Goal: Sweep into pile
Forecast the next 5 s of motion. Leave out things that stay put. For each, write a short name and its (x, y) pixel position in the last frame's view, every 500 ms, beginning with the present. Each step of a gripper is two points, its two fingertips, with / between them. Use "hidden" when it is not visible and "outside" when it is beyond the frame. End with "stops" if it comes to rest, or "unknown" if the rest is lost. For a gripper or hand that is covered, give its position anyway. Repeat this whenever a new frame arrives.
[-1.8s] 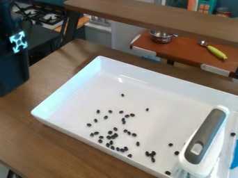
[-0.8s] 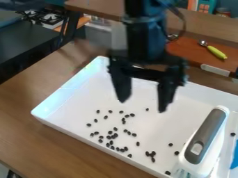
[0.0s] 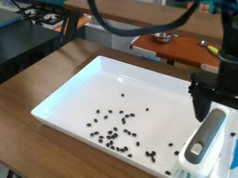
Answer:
white scrub brush with gray handle: (203, 145) (203, 145) (196, 143) (180, 139) (164, 135) (141, 129) (107, 125) (82, 119) (126, 119) (181, 122) (221, 124)
white plastic tray: (149, 119) (149, 119) (149, 119) (149, 119) (149, 119) (149, 119) (145, 124) (142, 127) stops
black beans: (123, 136) (123, 136) (122, 135) (120, 135) (118, 135) (112, 133) (93, 132) (85, 133) (87, 134) stops
black robot gripper: (200, 122)/(237, 135) (200, 125)/(237, 142) (191, 127)/(226, 144) (172, 124)/(200, 137) (153, 122)/(175, 131) (129, 116)/(147, 123) (94, 110)/(111, 117) (67, 102)/(85, 109) (114, 97)/(133, 102) (174, 99)/(196, 104) (218, 99)/(235, 106)

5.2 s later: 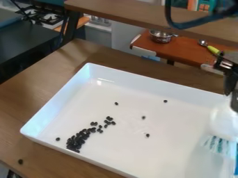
white scrub brush with gray handle: (228, 123) (231, 124) (227, 124) (221, 125) (219, 125) (216, 124) (213, 124) (201, 124) (164, 117) (130, 115) (102, 111)
black robot gripper: (227, 95)/(237, 104) (233, 99)/(237, 108) (229, 107)/(237, 116) (219, 109)/(237, 117) (208, 111)/(237, 122) (205, 113)/(236, 122) (208, 114)/(232, 120) (194, 115)/(218, 120) (155, 107)/(176, 110) (121, 105)/(142, 110) (90, 100)/(111, 104)

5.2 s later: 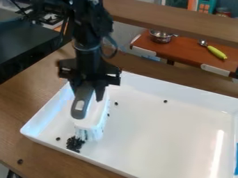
white scrub brush with gray handle: (90, 110) (145, 108) (198, 117) (181, 110) (165, 103) (157, 106) (141, 105) (121, 109) (113, 111) (125, 109) (137, 107)
black robot gripper: (78, 97)/(99, 101) (135, 96)/(156, 99) (189, 106)/(213, 109) (172, 99)/(195, 101) (157, 94)/(178, 95) (149, 98)/(169, 100) (132, 97)/(152, 97) (110, 102)/(131, 99) (102, 104)/(123, 99) (114, 102)/(134, 96) (126, 101)/(145, 94)

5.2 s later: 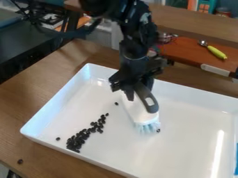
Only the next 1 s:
white scrub brush with gray handle: (141, 107) (118, 116) (94, 125)
black beans: (86, 134) (81, 136) (76, 138)
black robot gripper: (131, 101)/(149, 93) (106, 109)/(125, 101) (81, 118)/(101, 109)

